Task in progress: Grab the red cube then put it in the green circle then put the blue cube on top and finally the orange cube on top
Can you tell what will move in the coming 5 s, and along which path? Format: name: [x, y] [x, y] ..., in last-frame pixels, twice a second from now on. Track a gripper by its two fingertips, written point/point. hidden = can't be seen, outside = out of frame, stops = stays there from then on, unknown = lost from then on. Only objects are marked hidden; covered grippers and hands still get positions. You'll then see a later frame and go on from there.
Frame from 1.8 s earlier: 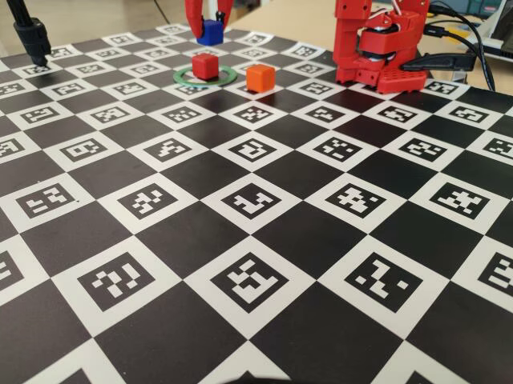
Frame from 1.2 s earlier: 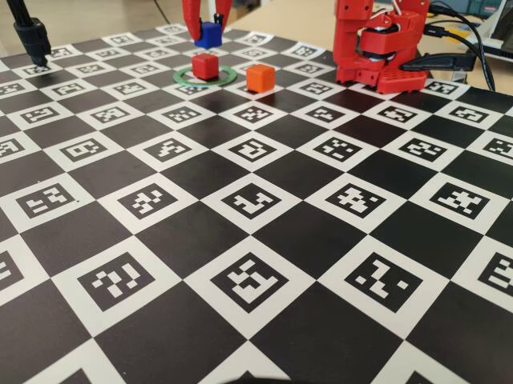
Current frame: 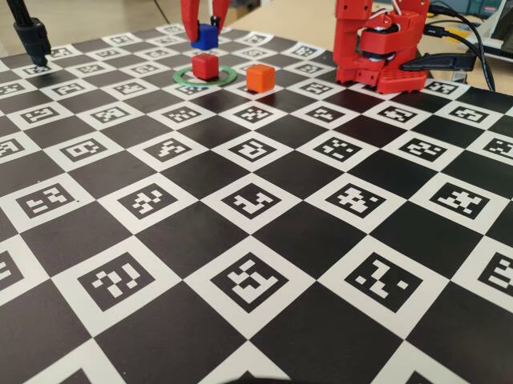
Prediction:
red robot gripper: [193, 42]/[217, 34] [191, 43]/[215, 36] [192, 46]/[216, 38] [194, 49]/[217, 41] [195, 50]/[217, 42] [193, 50]/[217, 42] [178, 50]/[217, 42] [173, 49]/[219, 43] [172, 45]/[223, 41] [184, 29]/[237, 27] [194, 12]/[252, 10]

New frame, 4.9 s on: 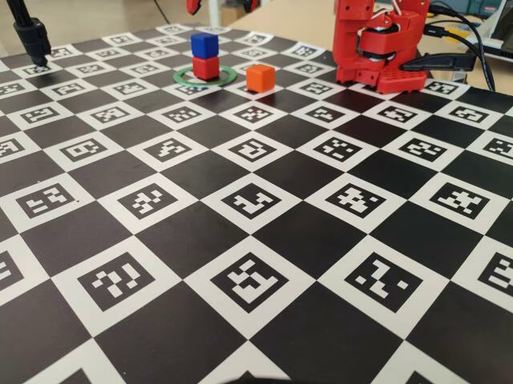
red robot gripper: [192, 14]/[249, 12] [204, 13]/[263, 11] [218, 28]/[276, 25] [230, 54]/[284, 49] [231, 67]/[282, 64] [226, 76]/[275, 73] [222, 85]/[273, 79] [223, 87]/[273, 81] [229, 89]/[273, 81] [239, 91]/[272, 81] [249, 92]/[272, 80]

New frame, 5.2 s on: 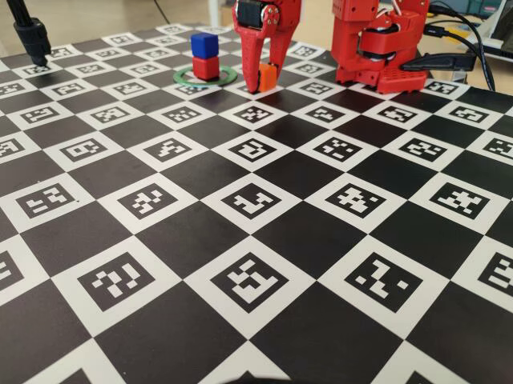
orange cube: [263, 78] [270, 73] [256, 35] [236, 5] [220, 2] [206, 4] [196, 5] [195, 6] [197, 11] [198, 14] [200, 14]
red robot gripper: [252, 93]/[272, 80] [261, 88]/[279, 75] [246, 49]/[266, 38] [223, 10]/[246, 6] [207, 8]/[231, 3] [194, 14]/[218, 6] [183, 17]/[208, 9] [182, 17]/[207, 10] [185, 23]/[209, 15] [187, 26]/[211, 18] [189, 27]/[212, 19]

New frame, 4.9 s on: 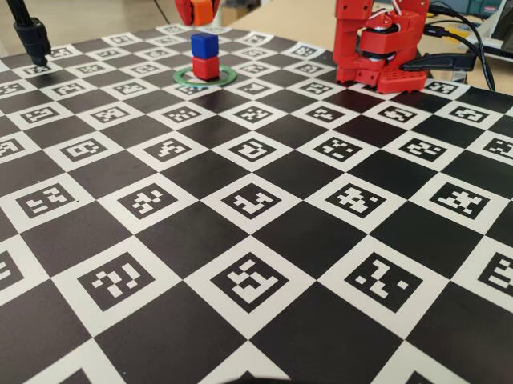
orange cube: [200, 13] [204, 19] [204, 20] [204, 21] [203, 22] [203, 22] stops
red robot gripper: [188, 26]/[212, 18] [193, 32]/[216, 23] [193, 33]/[216, 24] [193, 34]/[216, 25] [193, 34]/[215, 26] [192, 35]/[215, 26] [189, 36]/[215, 27] [176, 35]/[214, 28] outside outside outside

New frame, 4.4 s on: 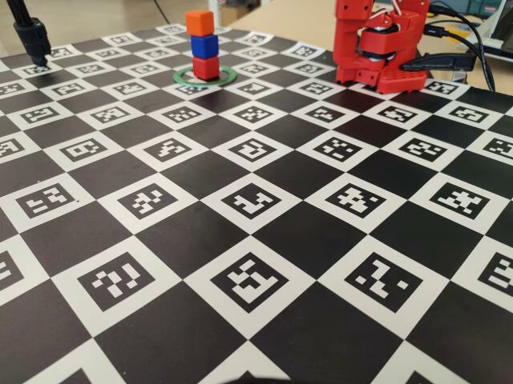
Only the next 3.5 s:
red robot gripper: outside outside outside [258, 46]/[262, 47] [278, 73]/[278, 72] [303, 94]/[299, 93] [313, 103]/[307, 102] [314, 103]/[307, 103]

